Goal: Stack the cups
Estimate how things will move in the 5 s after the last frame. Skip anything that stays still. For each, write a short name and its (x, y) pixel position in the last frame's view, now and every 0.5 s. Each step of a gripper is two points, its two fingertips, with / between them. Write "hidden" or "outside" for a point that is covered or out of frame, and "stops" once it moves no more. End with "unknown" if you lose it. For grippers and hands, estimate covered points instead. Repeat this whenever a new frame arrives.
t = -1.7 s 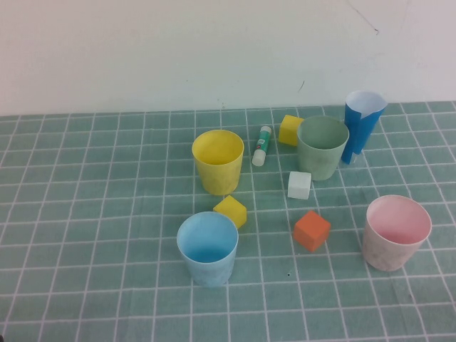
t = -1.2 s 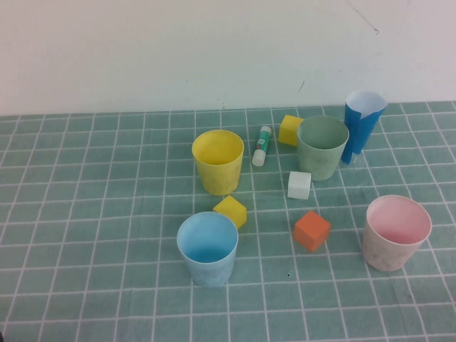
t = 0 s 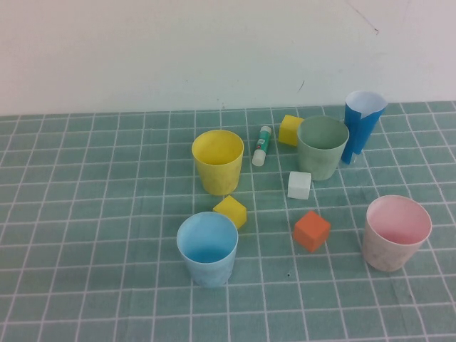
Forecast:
yellow cup: (218, 162) (218, 162) (218, 162) (218, 162) (218, 162) (216, 147) (197, 145) (185, 191) (200, 229) (205, 236) (206, 236)
robot's left gripper: outside outside (70, 195)/(70, 195) (144, 132)/(160, 135) (148, 121)/(178, 129) (166, 122)/(167, 122) (145, 100)/(146, 100) (139, 179)/(140, 180) (142, 178)/(157, 184) (115, 93)/(117, 94) (34, 115)/(34, 116)

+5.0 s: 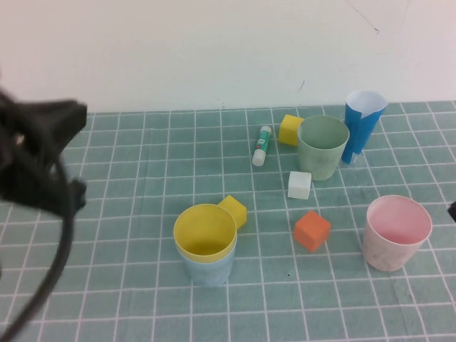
pink cup: (395, 232) (396, 233) (395, 235) (395, 235) (378, 227) (327, 111) (322, 111) (325, 126) (326, 139) (318, 137) (275, 88)
green cup: (321, 147) (321, 147) (321, 147) (321, 147) (321, 147) (321, 147) (321, 147) (321, 147) (324, 149) (318, 148) (271, 101)
robot's left gripper: (34, 115)/(34, 116) outside outside outside outside outside outside outside outside outside outside
robot's right gripper: outside (419, 226)/(434, 209) (398, 186)/(399, 185) (407, 188)/(410, 178) (382, 223)/(386, 215) (321, 98)/(322, 96) (322, 96)/(323, 93) (321, 106)/(325, 98) (313, 111)/(321, 93) (295, 158)/(301, 145) (264, 105)/(265, 102)

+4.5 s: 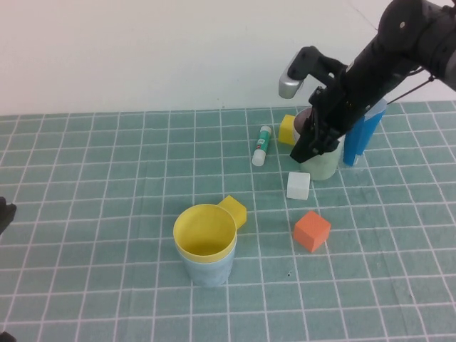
pink cup: (318, 137) (275, 88) (187, 174) (193, 191) (198, 209) (201, 219) stops
green cup: (318, 148) (271, 101) (190, 191) (194, 206) (199, 221) (202, 229) stops
robot's right gripper: (295, 158)/(301, 145) (264, 105)/(265, 102) (181, 200)/(182, 195) (187, 229)/(188, 225) (179, 245)/(183, 219) (299, 93)/(299, 91) (455, 231)/(455, 231) outside outside stops

